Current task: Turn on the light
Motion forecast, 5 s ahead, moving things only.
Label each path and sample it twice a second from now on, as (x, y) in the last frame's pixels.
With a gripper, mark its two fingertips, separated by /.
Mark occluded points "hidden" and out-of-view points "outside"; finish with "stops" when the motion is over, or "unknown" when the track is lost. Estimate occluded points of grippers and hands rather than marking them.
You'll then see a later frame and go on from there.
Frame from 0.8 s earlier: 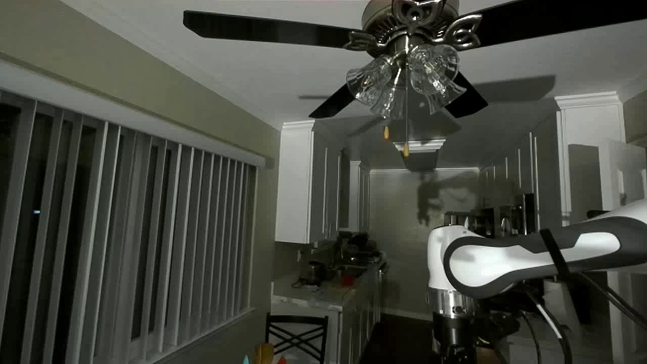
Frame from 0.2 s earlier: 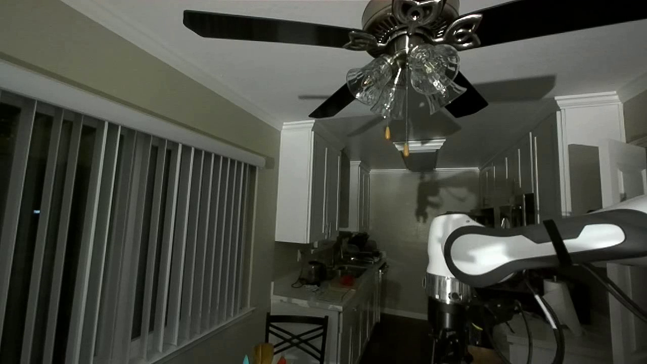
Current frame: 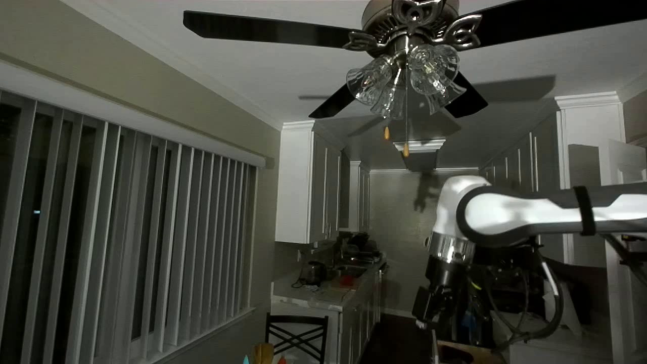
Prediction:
gripper: (442, 332)/(421, 338) (446, 236)/(427, 233) (440, 231)/(421, 227) (430, 176)/(410, 163) (430, 157)/(409, 145) (424, 154)/(403, 142) (414, 152)/(392, 142) (409, 151)/(390, 142) (404, 148)/(395, 144) (405, 145)/(405, 145) (402, 148)/(402, 148)

